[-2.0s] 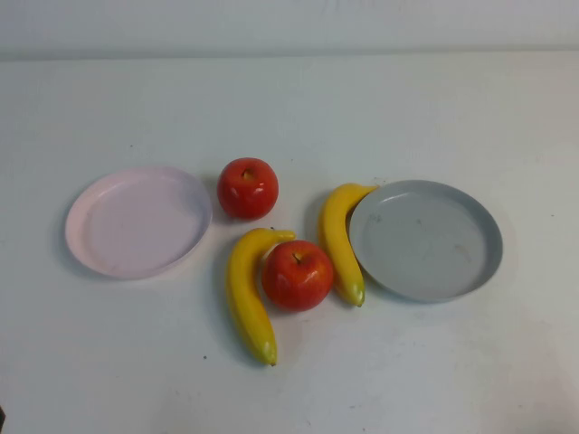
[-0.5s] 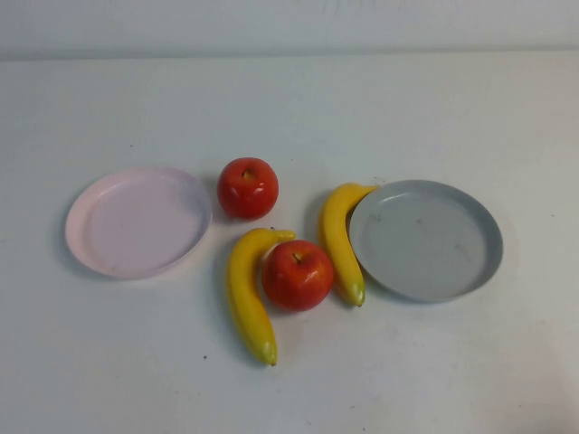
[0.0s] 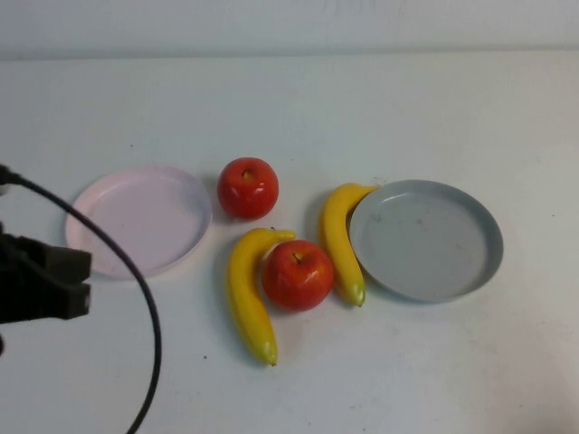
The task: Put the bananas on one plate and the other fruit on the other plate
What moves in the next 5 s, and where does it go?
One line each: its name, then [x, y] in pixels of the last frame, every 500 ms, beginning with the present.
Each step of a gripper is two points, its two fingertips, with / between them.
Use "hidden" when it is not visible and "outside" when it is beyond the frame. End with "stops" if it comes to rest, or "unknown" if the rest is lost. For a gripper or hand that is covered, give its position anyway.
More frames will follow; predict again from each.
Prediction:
red apple: [298, 275] [298, 275] [298, 275] [298, 275] [298, 275] [297, 271] [170, 187] [131, 197] [128, 204] stops
robot's left gripper: [81, 265]/[81, 265] [283, 288]/[283, 288] [303, 234]/[338, 288] [302, 241]/[337, 287] [290, 249]/[323, 295] [291, 248]/[320, 287] [167, 149]/[207, 176] [111, 182]/[154, 201] [100, 162]/[149, 186] [217, 150]/[261, 178] [239, 150]/[278, 180]

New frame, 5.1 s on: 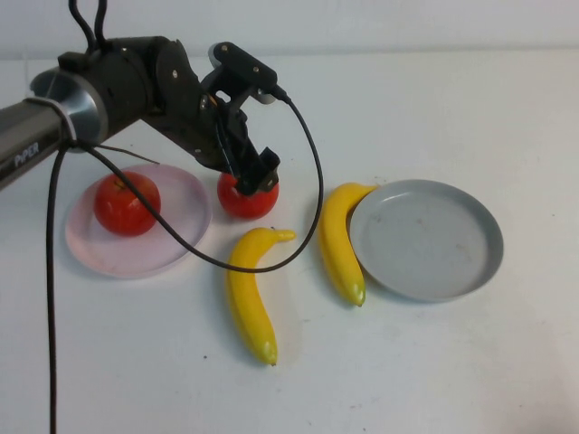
red apple: [128, 204] [128, 204] [128, 204] [123, 205] [100, 209] [96, 227] [102, 231] stops
red apple: [248, 188] [242, 179] [236, 170] [220, 170] [164, 207] [165, 215] [170, 215] stops
robot's left gripper: [237, 152]/[275, 183] [235, 166]/[272, 197] [238, 167]/[271, 192] [189, 144]/[231, 167] [148, 186]/[190, 205] [141, 183]/[190, 205] [107, 168]/[113, 170] outside outside outside outside

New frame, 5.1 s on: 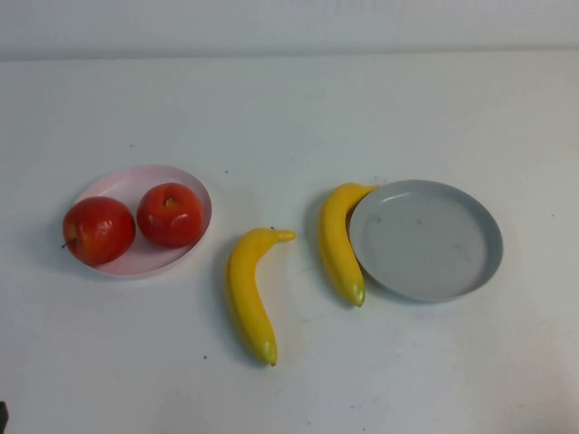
robot's right gripper: outside outside outside outside outside [519, 226]/[519, 226] [332, 250]/[338, 247] [308, 239]/[337, 228] [315, 249]/[345, 239] [307, 249]/[336, 241] [299, 249]/[323, 244]

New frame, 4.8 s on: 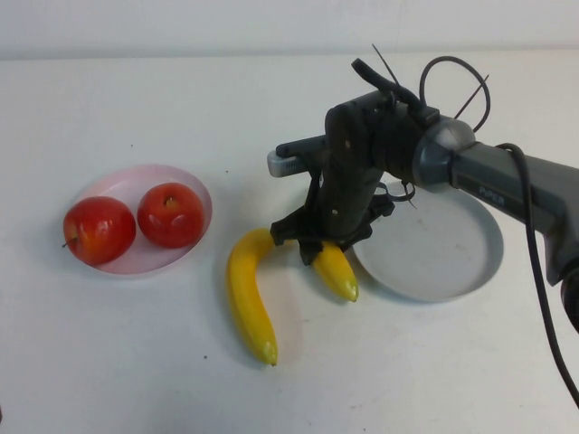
yellow banana: [329, 238] [373, 237] [417, 236] [432, 239] [429, 244] [428, 245] [428, 245] [431, 245] stops
yellow banana: [249, 291] [249, 291] [249, 291] [249, 291] [249, 291] [254, 288] [329, 209] [378, 220] [392, 231] stops
robot's right gripper: [305, 259]/[331, 252] [325, 204]/[351, 196] [424, 246]/[451, 241] [405, 254]/[448, 247] [244, 276]/[286, 259] [229, 309]/[261, 295] [295, 215]/[321, 207] [367, 232]/[396, 228] [359, 198]/[393, 193] [477, 223]/[478, 222] outside

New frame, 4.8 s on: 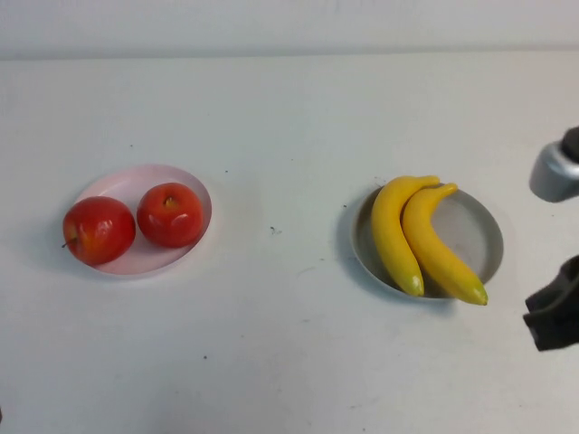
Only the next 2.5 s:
robot's right gripper: [539, 305]/[539, 305] [563, 287]/[564, 287] outside outside outside outside

